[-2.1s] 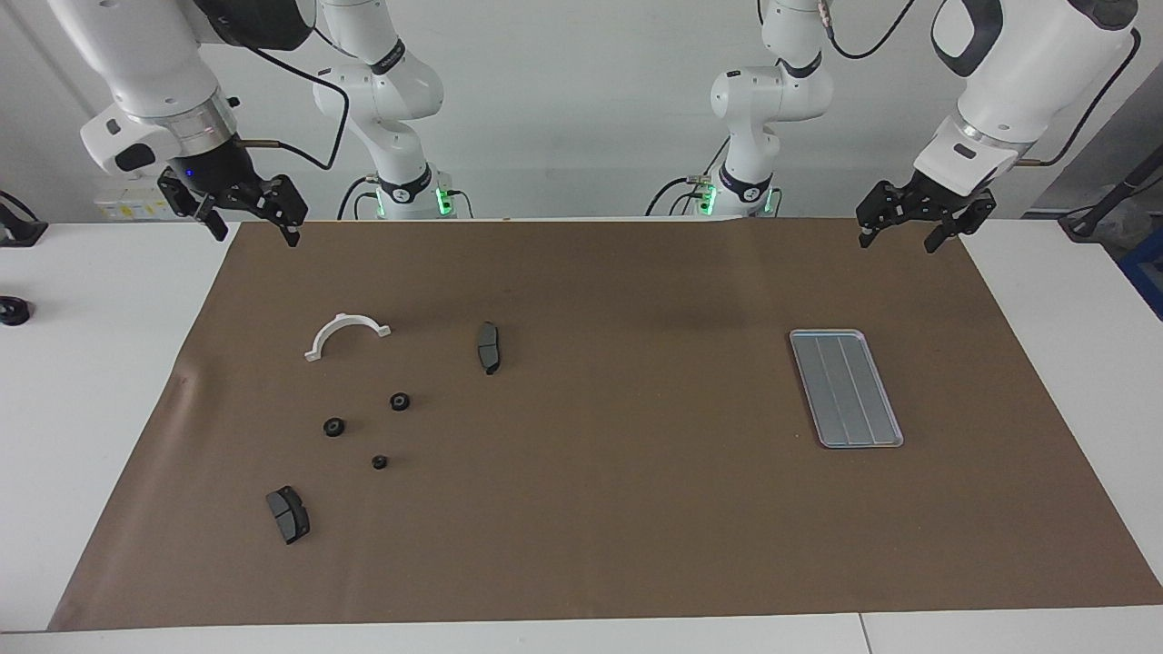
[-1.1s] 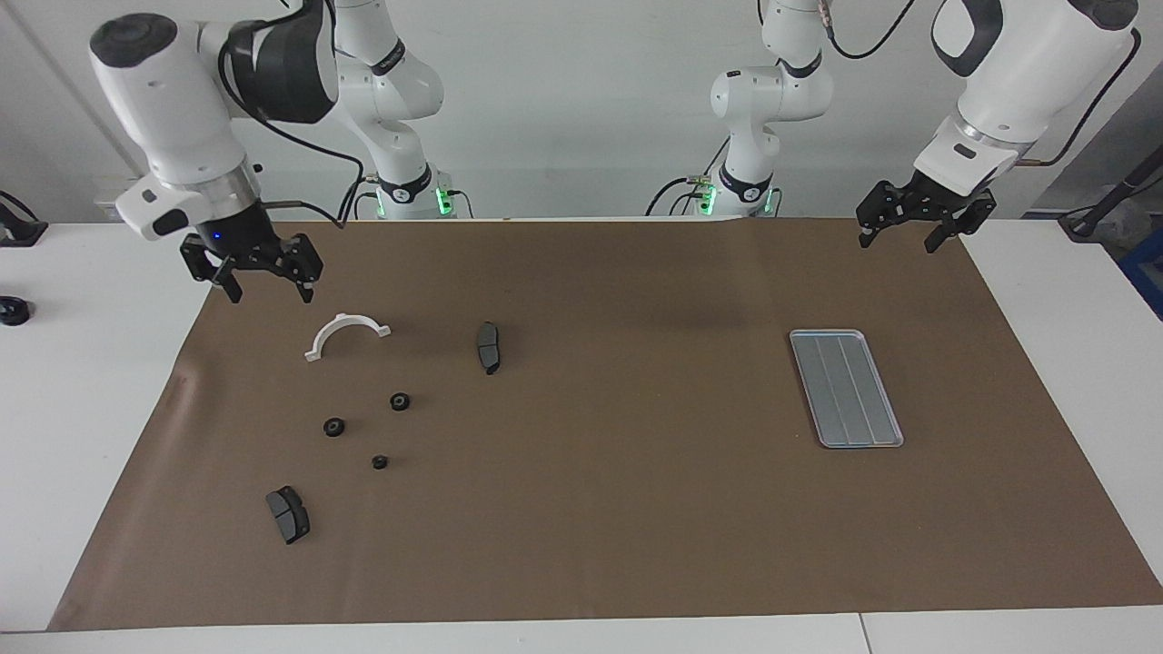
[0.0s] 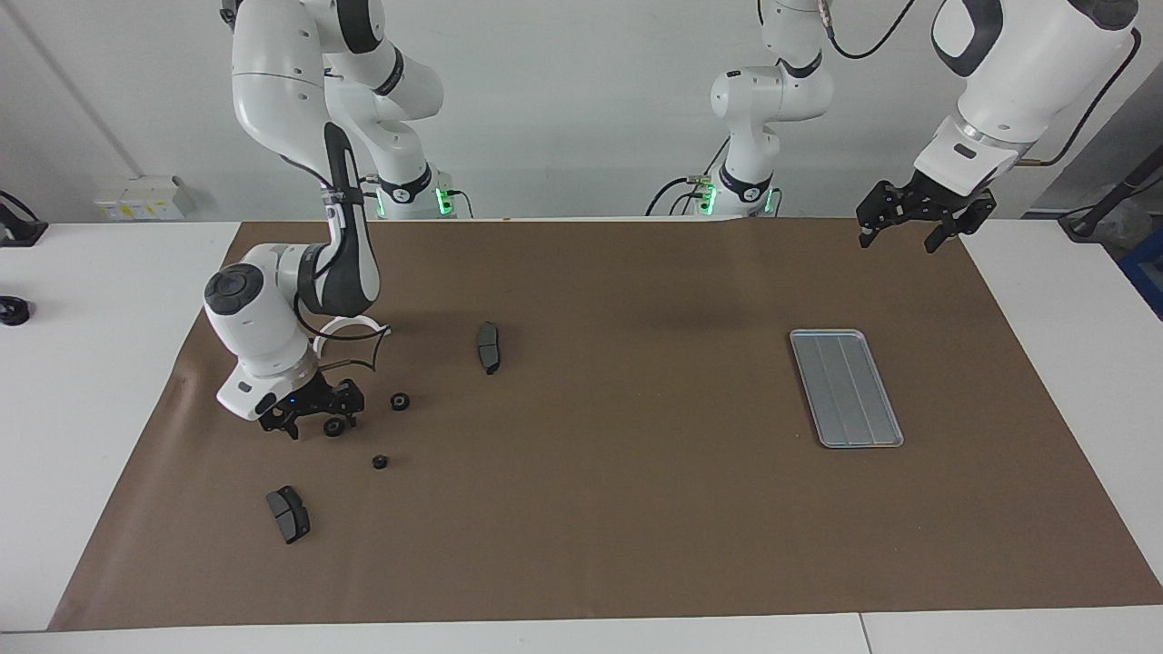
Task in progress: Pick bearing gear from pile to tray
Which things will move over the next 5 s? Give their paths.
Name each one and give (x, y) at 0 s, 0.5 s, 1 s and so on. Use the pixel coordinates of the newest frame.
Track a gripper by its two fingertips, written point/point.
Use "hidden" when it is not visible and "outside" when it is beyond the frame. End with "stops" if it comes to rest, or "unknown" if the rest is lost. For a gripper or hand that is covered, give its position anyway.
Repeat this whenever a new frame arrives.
black bearing gear: (334, 427) (334, 427) (334, 427) (336, 423) (444, 410) (565, 395) (636, 398) stops
robot's right gripper: (295, 434)/(349, 423) (316, 434)/(351, 426) (323, 433)/(344, 428) (330, 427)/(350, 423) (434, 415)/(454, 414) (577, 393)/(597, 393) (630, 401)/(649, 402) (626, 395)/(653, 397) (563, 403)/(615, 411) (404, 417)/(460, 419) (371, 409)/(422, 397)

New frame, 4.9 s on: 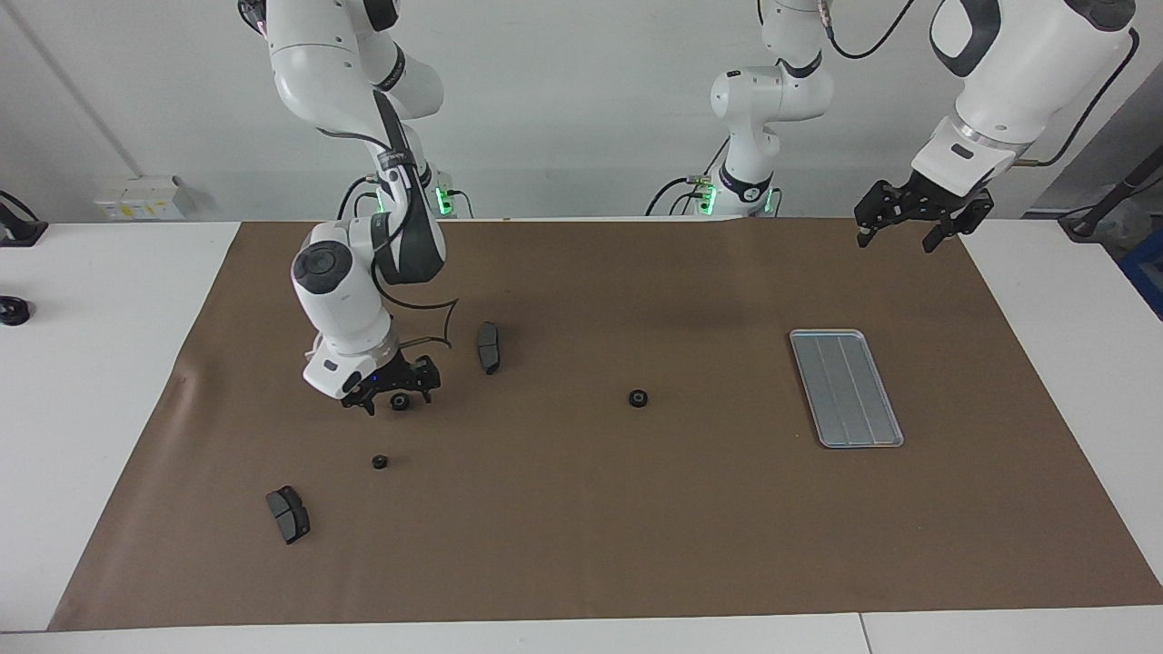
black bearing gear: (638, 398) (638, 398) (638, 398) (638, 398) (638, 398) (639, 398) (650, 395) (674, 389) (793, 372) (854, 364) (874, 363)
black bearing gear: (400, 401) (400, 401) (400, 401) (397, 401) (393, 405) (403, 395) (421, 387) (431, 387) (578, 397) (627, 415) (629, 427)
robot's left gripper: (865, 242)/(926, 246) (790, 272)/(852, 280) (702, 344)/(758, 352) (653, 394)/(705, 399) (624, 407)/(673, 411) (625, 406)/(660, 407) (636, 404)/(653, 404) (705, 394)/(723, 392) (805, 377)/(823, 377) (877, 365)/(896, 367) (868, 369)/(887, 371)
robot's right gripper: (374, 413)/(427, 404) (377, 400)/(424, 387) (385, 403)/(415, 394) (383, 402)/(403, 396) (386, 402)/(403, 399) (385, 390)/(404, 388) (410, 381)/(429, 380) (448, 382)/(467, 381) (583, 394)/(601, 393) (624, 419)/(641, 418) (600, 417)/(645, 415)

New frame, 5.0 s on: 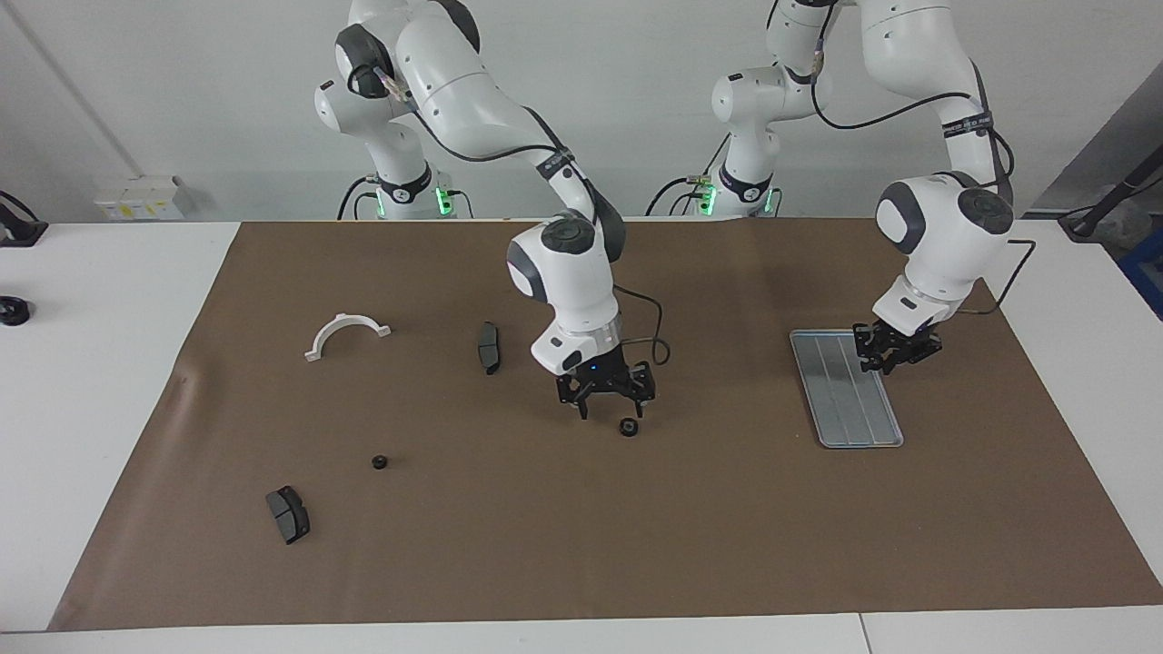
black bearing gear: (629, 427) (629, 427) (629, 427) (629, 427) (629, 427) (629, 427) (629, 427) (629, 427) (629, 427) (654, 423) (743, 405)
small black bearing gear: (380, 461) (380, 461) (380, 461) (380, 461) (380, 461) (380, 461) (381, 461) (387, 446) (396, 430) (445, 418) (541, 405)
robot's left gripper: (868, 369)/(887, 371) (852, 369)/(876, 372) (833, 365)/(887, 372) (717, 369)/(771, 374) (630, 407)/(682, 409) (614, 426)/(665, 428) (614, 430)/(661, 432) (610, 429)/(652, 432) (610, 429)/(640, 431) (636, 427)/(655, 427) (726, 410)/(746, 409)
robot's right gripper: (600, 417)/(645, 415) (442, 420)/(499, 425) (327, 440)/(386, 434) (343, 454)/(396, 447) (361, 463)/(387, 459) (368, 465)/(393, 462) (372, 465)/(386, 464) (378, 458)/(392, 457) (393, 428)/(407, 427) (428, 421)/(442, 421) (524, 408)/(538, 407)

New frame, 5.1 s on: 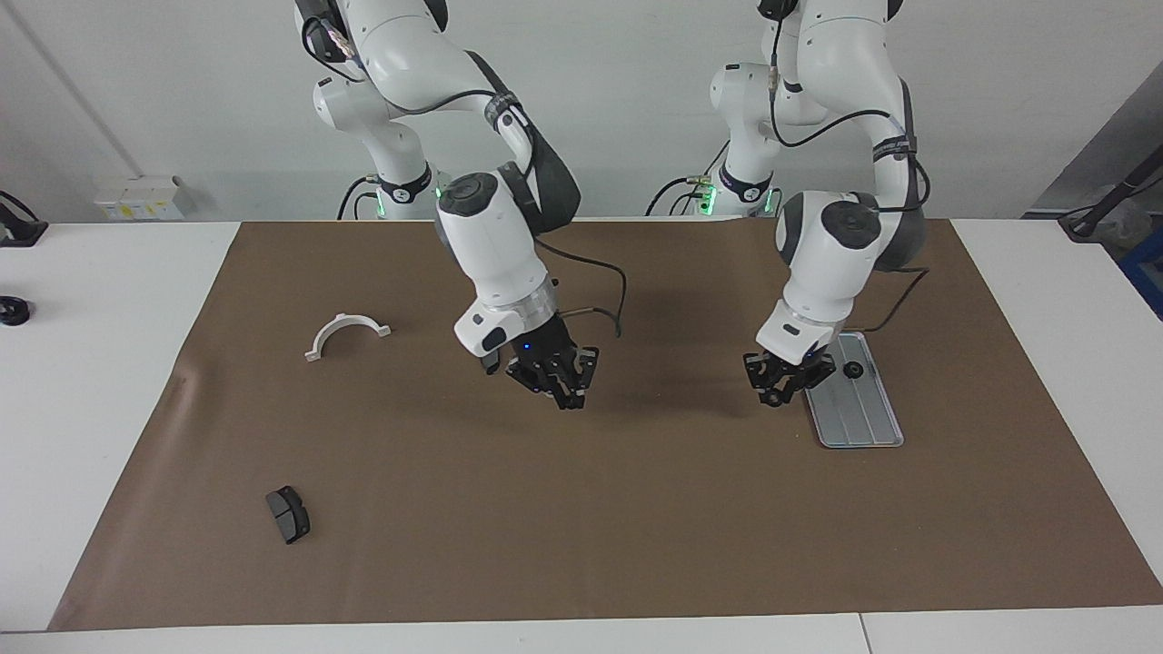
black bearing gear: (774, 398) (840, 389) (855, 399) (867, 413) stops
small black bearing gear: (571, 401) (625, 425) (623, 435) stops
robot's left gripper: (761, 401)/(781, 401) (832, 391)/(852, 392) (856, 406)/(874, 405) (862, 418)/(889, 415) (837, 404)/(890, 403) (718, 393)/(773, 396) (629, 421)/(681, 419) (605, 434)/(652, 433) (606, 437)/(647, 437) stops
robot's right gripper: (553, 406)/(567, 405) (620, 430)/(633, 428) (594, 440)/(638, 434) (436, 421)/(496, 425) (309, 374)/(369, 382) (233, 316)/(293, 322) (234, 254)/(299, 260) (251, 248)/(314, 253) (246, 231)/(311, 236) stops

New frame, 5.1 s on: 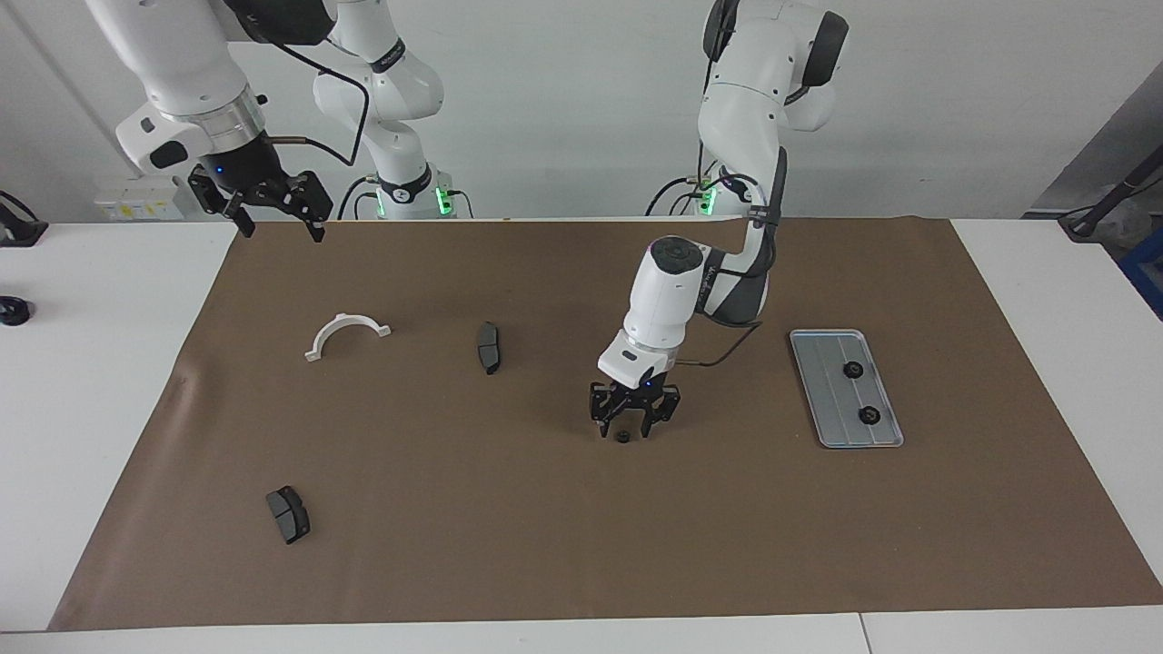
small black bearing gear: (623, 436) (623, 436) (623, 436) (623, 436) (624, 436) (641, 442) (703, 424) (776, 400) (845, 378) (838, 382) (834, 385)
robot's left gripper: (604, 435)/(641, 435) (608, 435)/(641, 436) (612, 437)/(641, 438) (614, 439)/(639, 440) (614, 441)/(636, 442) (632, 447)/(645, 447) (730, 425)/(743, 425) (817, 386)/(830, 386) (839, 383)/(852, 383) (827, 388)/(851, 387) (823, 384)/(872, 385)

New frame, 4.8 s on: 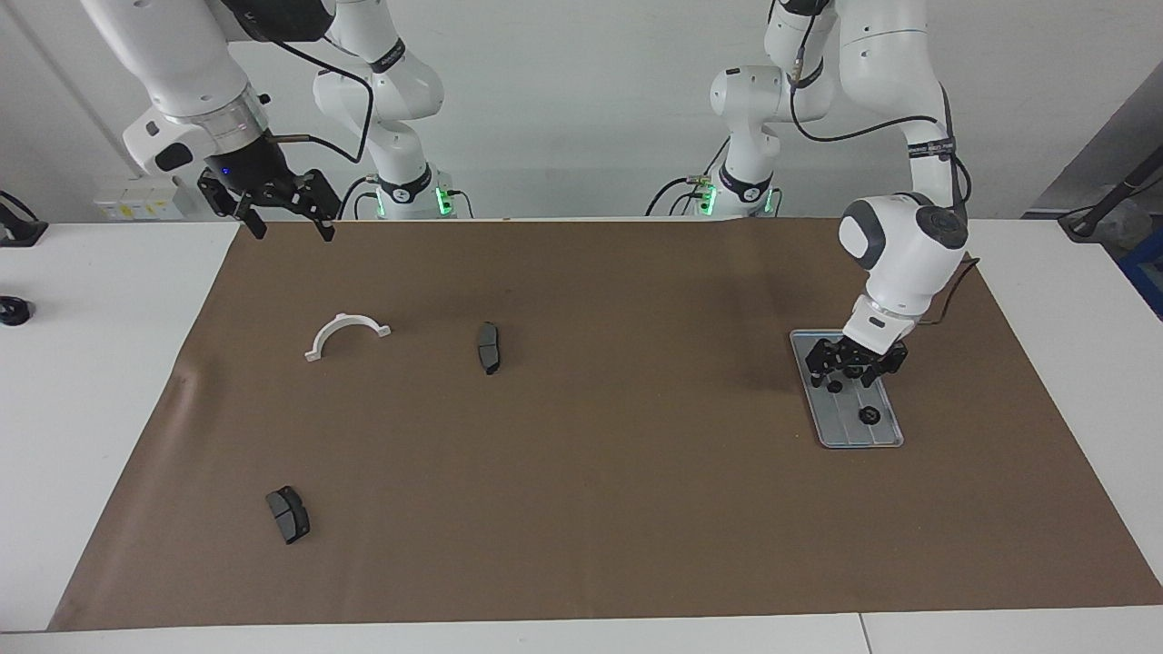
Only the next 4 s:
robot's left gripper: (819, 386)/(864, 385) (827, 365)/(879, 369) (856, 315)/(918, 322) (872, 275)/(936, 282) (872, 258)/(936, 265) (873, 258)/(937, 265) (868, 257)/(933, 264) (861, 249)/(925, 257) (859, 249)/(923, 255)

